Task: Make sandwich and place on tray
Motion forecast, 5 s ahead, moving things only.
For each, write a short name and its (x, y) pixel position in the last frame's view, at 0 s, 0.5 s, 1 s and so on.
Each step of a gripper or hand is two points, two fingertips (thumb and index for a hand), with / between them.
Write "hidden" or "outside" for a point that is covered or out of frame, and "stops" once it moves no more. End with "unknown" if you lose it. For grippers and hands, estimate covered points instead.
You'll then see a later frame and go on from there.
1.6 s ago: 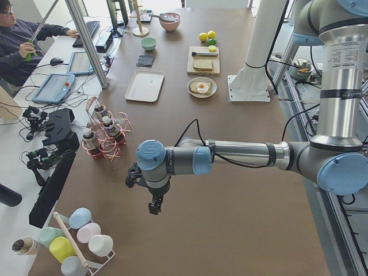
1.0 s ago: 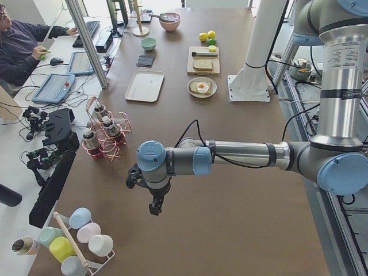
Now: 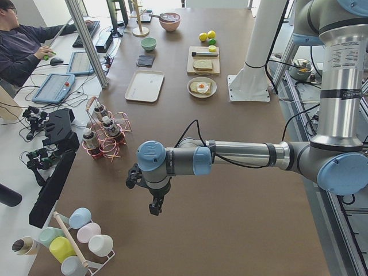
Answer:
hand on the left: (49, 48)/(55, 52) (49, 47)/(55, 51) (50, 46)/(56, 50) (49, 44)/(54, 49) (46, 41)/(50, 47) (45, 40)/(49, 45) (44, 39)/(47, 43) (34, 36)/(39, 39) (13, 30)/(24, 32) (6, 28)/(18, 30) (4, 29)/(17, 31)
robot's left gripper: (159, 210)/(167, 190) (159, 210)/(167, 189) (159, 209)/(167, 188) (158, 208)/(166, 187) (156, 205)/(164, 185) (145, 188)/(155, 168) (138, 162)/(150, 146) (148, 140)/(155, 125) (155, 124)/(160, 111) (156, 120)/(160, 106) (155, 119)/(160, 105)
robot's right gripper: (184, 9)/(184, 3) (184, 9)/(184, 3) (184, 9)/(184, 3) (184, 9)/(184, 3) (183, 9)/(184, 3) (180, 8)/(179, 3) (176, 16)/(173, 12) (175, 31)/(173, 27) (189, 47)/(189, 43) (205, 55)/(204, 51) (209, 60)/(209, 57)

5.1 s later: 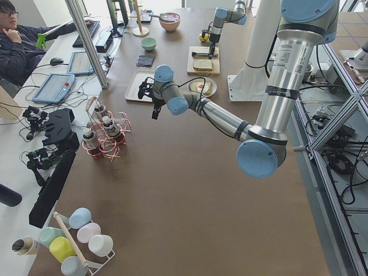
plain bread slice: (202, 65) (202, 65) (202, 65) (202, 65) (201, 62) (200, 65) (201, 74) (203, 82) (201, 84) stops
hand on the left: (4, 29)/(17, 31) (17, 33)/(27, 36) (29, 36)/(36, 40) (41, 39)/(45, 44) (44, 45)/(47, 49) (45, 48)/(48, 52) stops
robot's right gripper: (209, 61)/(209, 57) (210, 64)/(209, 60) (209, 64)/(209, 63) (209, 63)/(209, 62) (207, 57)/(207, 56) (205, 62)/(205, 61) (210, 72)/(210, 72) (210, 77)/(211, 77) (208, 78)/(208, 78) stops

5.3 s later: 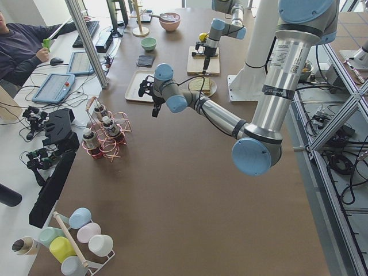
plain bread slice: (200, 84) (200, 84) (200, 84) (200, 84) (200, 84) (200, 84) (200, 84) (199, 84) (196, 82) (192, 80) (171, 79)
round white plate: (202, 87) (202, 87) (202, 87) (202, 87) (202, 87) (202, 87) (202, 87) (201, 87) (198, 85) (194, 82) (172, 82)
reacher stick with green handle: (62, 29) (62, 29) (62, 29) (61, 29) (61, 29) (60, 28) (56, 25) (50, 23) (33, 24) (16, 24) (21, 24)
hand on the left: (46, 49)/(49, 52) (46, 49)/(49, 52) (46, 49)/(49, 52) (46, 48)/(49, 52) (46, 48)/(49, 52) (44, 48)/(48, 51) (41, 45)/(44, 48) (36, 42)/(40, 46) (31, 42)/(37, 47) (25, 43)/(33, 47) (27, 44)/(35, 48)
robot's left gripper: (155, 117)/(160, 104) (158, 115)/(162, 101) (165, 111)/(168, 98) (177, 105)/(178, 92) (194, 102)/(194, 90) (199, 98)/(199, 93) (201, 98)/(201, 95) (202, 100)/(202, 97) (202, 99)/(202, 99) (194, 95)/(194, 94) (174, 92)/(174, 92)
robot's right gripper: (204, 76)/(204, 72) (190, 65)/(191, 59) (176, 44)/(175, 38) (171, 24)/(168, 18) (176, 15)/(172, 9) stops

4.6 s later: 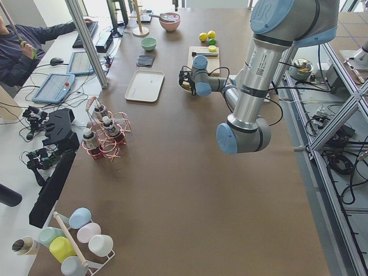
plain bread slice: (191, 79) (165, 79) (151, 79) (148, 78) (145, 77) (144, 79) (144, 81) stops
round white plate: (193, 82) (167, 82) (153, 81) (150, 80) (147, 78) (146, 80) (146, 81) stops
reacher stick with green handle: (13, 24) (23, 23) (27, 23) (25, 22) (22, 22) (30, 24) (39, 27) (47, 29) stops
hand on the left: (24, 43)/(32, 47) (28, 44)/(35, 48) (30, 44)/(36, 48) (29, 43)/(35, 48) (27, 42)/(34, 47) (30, 44)/(36, 48) (34, 46)/(39, 51) (37, 48)/(42, 52) (35, 46)/(39, 51) stops
robot's left gripper: (190, 94)/(190, 93) (169, 92)/(169, 92) (147, 92)/(147, 92) (142, 89)/(142, 89) (145, 89)/(145, 88) (146, 90)/(146, 89) (145, 90)/(146, 89) (143, 92)/(144, 82) (146, 97)/(147, 84) (157, 111)/(160, 97) (152, 156)/(159, 140)
robot's right gripper: (176, 13)/(174, 7) (176, 13)/(174, 7) (176, 13)/(174, 7) (176, 13)/(174, 7) (178, 13)/(175, 7) (180, 15)/(178, 9) (180, 15)/(179, 10) (179, 9)/(180, 5) (180, 7)/(181, 3) stops

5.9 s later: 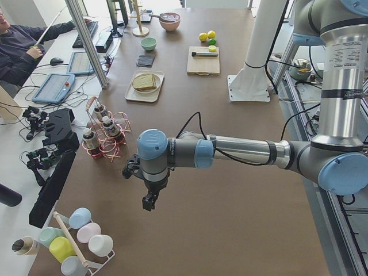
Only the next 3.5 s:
robot's left gripper: (157, 215)/(168, 195) (163, 223)/(172, 202) (165, 226)/(174, 204) (165, 226)/(174, 205) (166, 225)/(174, 203) (166, 224)/(174, 202) (166, 219)/(172, 197) (166, 219)/(173, 197)

